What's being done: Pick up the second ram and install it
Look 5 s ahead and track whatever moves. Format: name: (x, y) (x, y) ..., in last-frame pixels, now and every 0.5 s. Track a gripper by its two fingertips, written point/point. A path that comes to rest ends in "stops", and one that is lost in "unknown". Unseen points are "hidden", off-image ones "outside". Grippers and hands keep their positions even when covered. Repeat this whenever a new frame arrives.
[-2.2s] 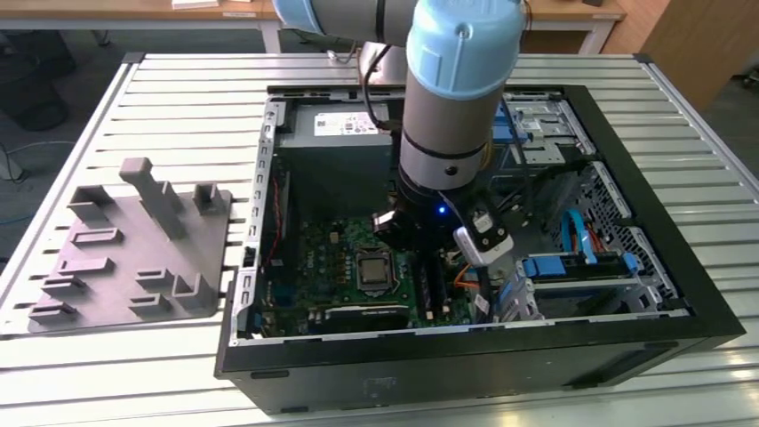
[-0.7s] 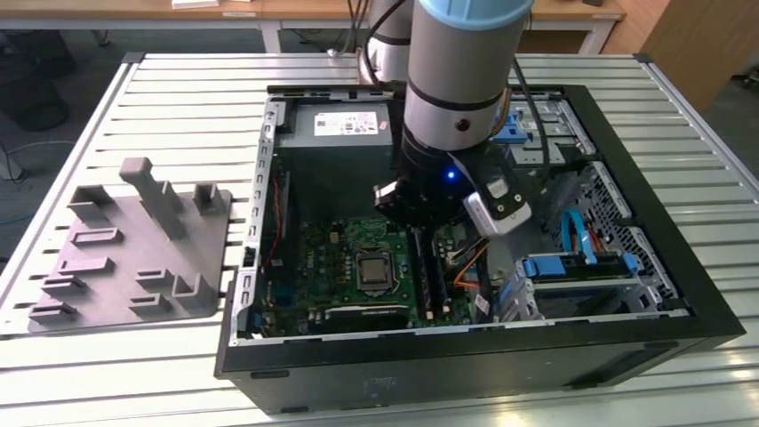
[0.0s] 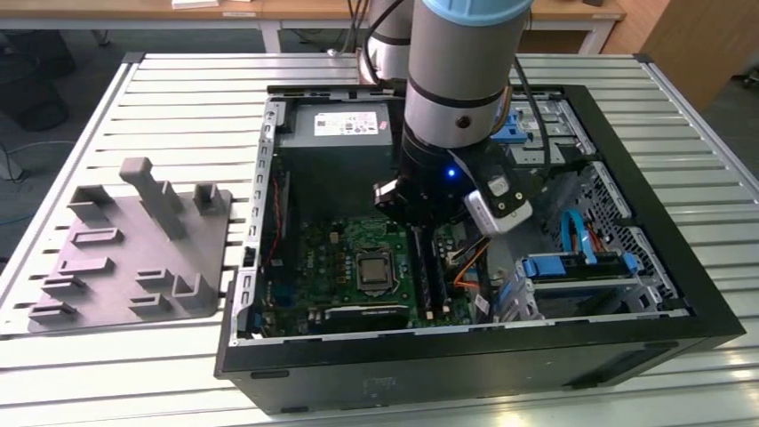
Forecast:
gripper: (429, 242)/(429, 242) (429, 241)/(429, 241) (429, 241)/(429, 241) (428, 242)/(428, 243) (426, 238)/(426, 238) (423, 232)/(423, 232) (421, 228)/(421, 228) stops

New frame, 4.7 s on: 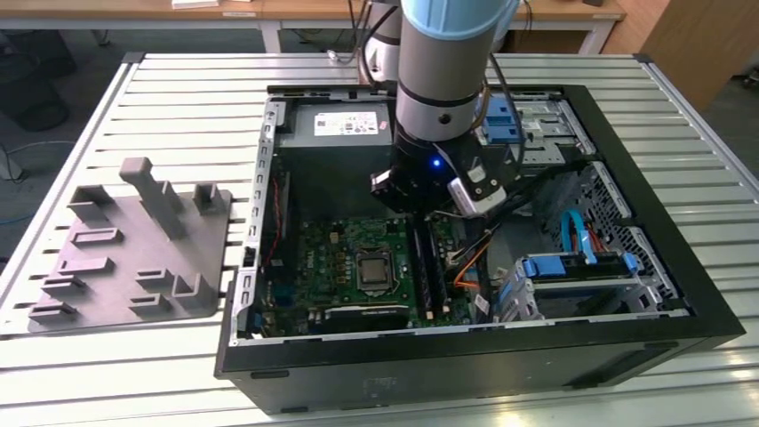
gripper: (420, 227)/(420, 227) (421, 226)/(421, 226) (423, 236)/(423, 236) (425, 249)/(425, 249) (428, 263)/(427, 263) (430, 276)/(429, 276) (430, 282)/(430, 282) (430, 284)/(430, 284) (430, 282)/(430, 282) (431, 278)/(431, 278) (428, 262)/(428, 262)

